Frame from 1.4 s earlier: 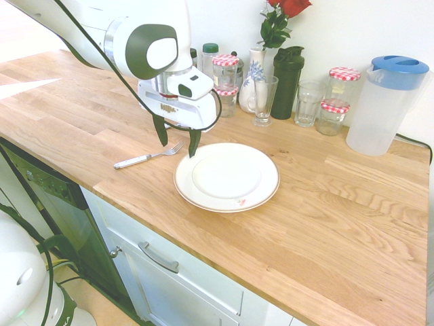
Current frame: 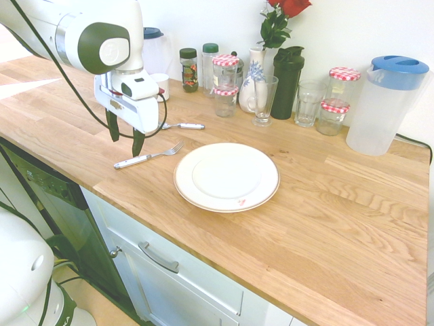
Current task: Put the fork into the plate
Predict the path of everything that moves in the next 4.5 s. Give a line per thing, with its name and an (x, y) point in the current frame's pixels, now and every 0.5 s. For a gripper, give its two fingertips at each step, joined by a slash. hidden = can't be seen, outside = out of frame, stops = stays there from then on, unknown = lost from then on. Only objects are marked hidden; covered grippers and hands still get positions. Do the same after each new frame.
fork with white handle: (149, 156) (149, 156) (149, 156) (149, 155) (150, 154) (152, 152) (171, 141) (209, 168) (217, 173) (220, 175)
gripper: (136, 155)/(117, 141) (132, 167)/(117, 151) (135, 166)/(125, 152) (137, 166)/(132, 157) (136, 160)/(136, 159) (138, 158)/(137, 158) (154, 146)/(154, 145) (194, 171)/(193, 170) (209, 181)/(209, 180) (206, 179)/(206, 178)

